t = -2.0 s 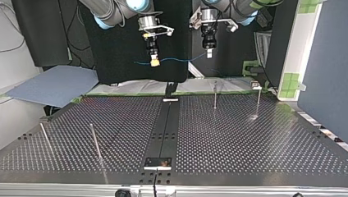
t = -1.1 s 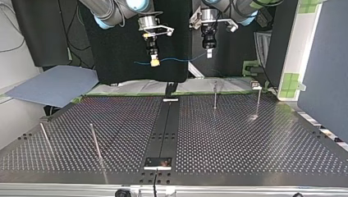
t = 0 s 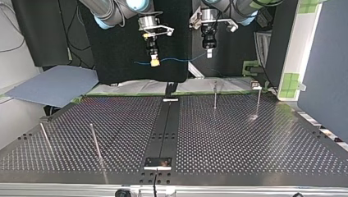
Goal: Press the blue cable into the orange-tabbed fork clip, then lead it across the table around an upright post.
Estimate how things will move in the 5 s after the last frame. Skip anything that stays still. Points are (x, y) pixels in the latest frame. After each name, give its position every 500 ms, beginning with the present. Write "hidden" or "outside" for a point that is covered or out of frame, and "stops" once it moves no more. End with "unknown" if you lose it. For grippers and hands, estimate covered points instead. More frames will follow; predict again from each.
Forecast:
blue cable: (193, 59) (193, 59) (193, 59) (193, 59) (193, 59) (194, 59) (197, 60) (199, 58) (201, 62) (203, 67) (203, 72)
robot's left gripper: (209, 57) (209, 57) (209, 57) (210, 57) (210, 57) (211, 56) (212, 55) (214, 55) (220, 54) (222, 66) (226, 75)
robot's right gripper: (156, 63) (156, 63) (156, 63) (156, 63) (156, 63) (157, 63) (164, 61) (165, 58) (169, 64) (170, 68) (166, 72)

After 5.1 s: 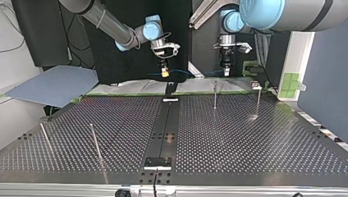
blue cable: (203, 73) (203, 75) (204, 76) (205, 78) (205, 79) (202, 82) (200, 85) (197, 88) stops
robot's left gripper: (227, 75) (230, 74) (227, 76) (228, 80) (229, 82) (228, 87) (229, 95) (231, 96) (232, 95) (229, 90) (226, 84)
robot's right gripper: (166, 73) (166, 74) (165, 75) (167, 78) (168, 79) (165, 81) (160, 85) (156, 90) stops

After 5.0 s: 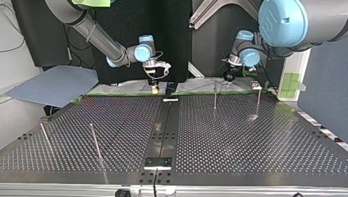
robot's left gripper: (226, 84) (221, 76) (221, 80) (220, 80) (219, 79) (218, 78) (215, 75) (209, 77) (201, 79) (205, 82) (209, 86)

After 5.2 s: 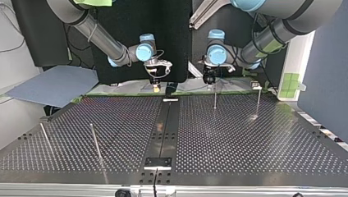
blue cable: (198, 88) (198, 89) (198, 89) (198, 89) (196, 90) (194, 93) (190, 97) (185, 103) (179, 107) (170, 114) (160, 122)
robot's left gripper: (208, 88) (207, 90) (206, 91) (206, 90) (203, 91) (201, 93) (197, 98) (187, 107) (181, 110) (176, 115) (171, 121)
robot's right gripper: (157, 88) (158, 88) (158, 88) (158, 88) (157, 89) (154, 94) (152, 100) (147, 110) (140, 119) (127, 128) (106, 136)

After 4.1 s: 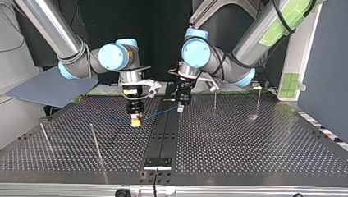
blue cable: (177, 107) (168, 115) (158, 123) (149, 131) (141, 140) (136, 142) (130, 142) (128, 139) (130, 135) (135, 131) (137, 129)
robot's left gripper: (180, 111) (175, 115) (169, 124) (161, 133) (154, 144) (147, 147) (141, 146) (134, 143) (135, 139) (135, 133) (134, 128)
robot's right gripper: (137, 121) (124, 129) (103, 136) (90, 138) (77, 140) (64, 142) (56, 141) (52, 140) (56, 135) (70, 128) (81, 120)

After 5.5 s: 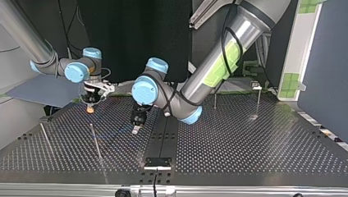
robot's left gripper: (135, 128) (136, 129) (136, 129) (136, 129) (136, 129) (136, 129) (136, 128) (137, 126) (143, 120) (146, 119) (143, 125)
robot's right gripper: (93, 108) (91, 101) (87, 98) (85, 89) (84, 83) (81, 86) (82, 86) stops

